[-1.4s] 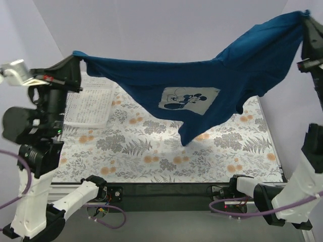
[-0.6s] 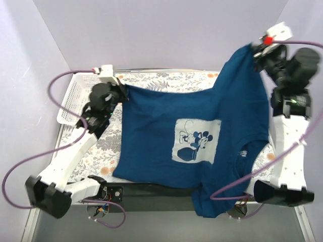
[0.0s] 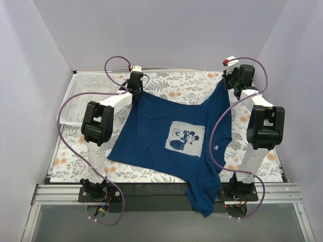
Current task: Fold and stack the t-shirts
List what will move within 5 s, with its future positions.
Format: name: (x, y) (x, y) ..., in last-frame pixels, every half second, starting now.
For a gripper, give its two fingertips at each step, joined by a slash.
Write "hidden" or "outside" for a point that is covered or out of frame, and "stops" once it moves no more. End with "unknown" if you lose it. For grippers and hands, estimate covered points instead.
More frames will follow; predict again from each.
blue Mickey Mouse t-shirt: (177, 139) (177, 131) (178, 122) (178, 117) (178, 117) (178, 121) (178, 122) (177, 126) stops
robot's left gripper: (136, 91)/(138, 91) (132, 84)/(134, 84) (125, 82)/(126, 82) (126, 87)/(128, 87) (126, 89)/(128, 89) (123, 84)/(125, 84) (123, 91)/(125, 91) (121, 91)/(123, 91) (121, 93)/(123, 93) (121, 95)/(123, 95) (121, 98)/(123, 98)
robot's right gripper: (224, 80)/(225, 80) (224, 55)/(225, 55) (211, 60)/(212, 60) (213, 63)/(214, 63) (223, 66)/(224, 66) (217, 78)/(218, 77) (220, 82)/(221, 82) (217, 94)/(217, 94) (216, 97)/(217, 97) (216, 99)/(216, 99) (216, 100)/(217, 100)

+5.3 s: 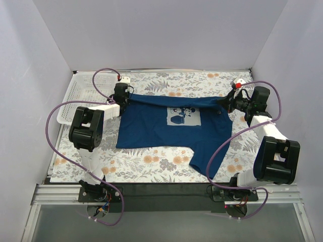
robot's left gripper: (121, 99)/(123, 99) (118, 96)/(129, 97) (120, 93)/(131, 94) (116, 98)/(128, 98) (113, 110)/(125, 110) (113, 111)/(125, 111) (113, 111)/(126, 111) (114, 111)/(126, 112) (114, 112)/(127, 112) (128, 141)/(138, 136) (120, 153)/(127, 144)
robot's right gripper: (216, 100)/(217, 100) (216, 103)/(216, 102) (215, 107)/(216, 107) (213, 127)/(218, 120) (209, 119)/(217, 115) (208, 113)/(212, 112) (204, 115)/(205, 114) (192, 131)/(194, 125) (201, 123)/(204, 118) (213, 161)/(210, 149) (215, 170)/(210, 160)

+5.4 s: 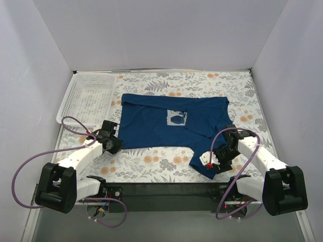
blue Mickey Mouse t-shirt: (177, 127) (177, 127) (177, 126) (176, 123) (176, 120) (176, 117) (176, 115) stops
robot's left gripper: (120, 148)/(121, 147) (119, 147)/(120, 146) (119, 145)/(120, 143) (118, 136)/(120, 134) (121, 122)/(123, 120) (123, 112)/(125, 111) (121, 109)/(122, 107) (122, 107)/(124, 106) (123, 106)/(125, 106) (123, 107)/(125, 106) (123, 105)/(126, 103)
robot's right gripper: (218, 171)/(212, 161) (214, 175)/(211, 171) (210, 161)/(209, 160) (220, 138)/(220, 137) (225, 125)/(225, 124) (228, 117)/(228, 117) (222, 114)/(222, 114) (222, 109)/(223, 109) (220, 106)/(220, 106) stops

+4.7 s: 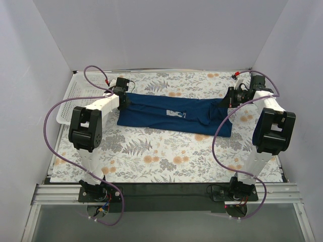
robot's left gripper: (123, 107)/(125, 106) (124, 103)/(133, 99) (122, 99)/(133, 96) (118, 111)/(129, 108) (115, 115)/(126, 112) (114, 121)/(125, 118) stops
robot's right gripper: (217, 105)/(218, 105) (218, 106)/(219, 106) (216, 103)/(217, 103) (218, 102)/(220, 103) (213, 103)/(219, 97) (206, 109)/(212, 106) (206, 113)/(211, 111) (207, 114)/(208, 114) (201, 103)/(204, 104) (209, 102)/(214, 102) (220, 103)/(226, 103)

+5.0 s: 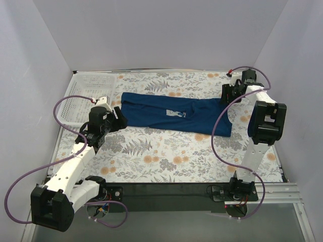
blue Mickey Mouse t-shirt: (176, 114) (176, 114) (185, 104) (185, 104) (185, 104) (185, 104) (185, 106) (188, 114) (191, 124) (190, 127) (189, 128)
robot's left gripper: (115, 122)/(126, 120) (116, 123)/(128, 120) (118, 126)/(129, 123) (126, 130)/(135, 127) (129, 129)/(139, 125) (132, 123)/(141, 119) (136, 123)/(137, 122) (138, 135)/(140, 134) (152, 164)/(156, 163) (151, 127)/(162, 124) (180, 106)/(190, 108)
robot's right gripper: (220, 103)/(227, 102) (222, 102)/(227, 102) (227, 82)/(230, 82) (224, 92)/(234, 89) (232, 110)/(240, 113) (227, 108)/(233, 113) (229, 111)/(230, 111) (236, 114)/(237, 114) (239, 114)/(242, 115) (240, 107)/(249, 107) (229, 115)/(237, 114)

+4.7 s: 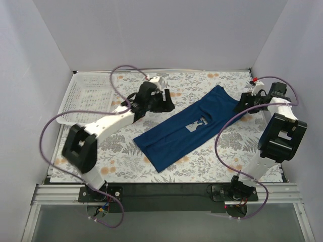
blue Mickey Mouse t-shirt: (189, 128) (189, 128) (189, 128) (189, 128) (182, 122) (165, 119) (165, 119) (165, 119) (170, 121) (185, 126) (188, 127)
robot's left gripper: (163, 108)/(175, 107) (182, 106)/(192, 108) (185, 107)/(190, 109) (187, 109)/(188, 109) (173, 102)/(174, 103) (151, 103)/(154, 103) (139, 92)/(151, 90) (121, 118)/(133, 115) (121, 124)/(133, 120) (135, 138)/(144, 133) (154, 114)/(164, 110)
robot's right gripper: (234, 110)/(242, 109) (230, 117)/(237, 116) (233, 117)/(240, 117) (233, 118)/(240, 117) (233, 119)/(240, 119) (217, 115)/(224, 114) (180, 135)/(185, 135) (174, 134)/(178, 134) (185, 135)/(185, 136) (208, 137)/(209, 137) (213, 122)/(218, 120)

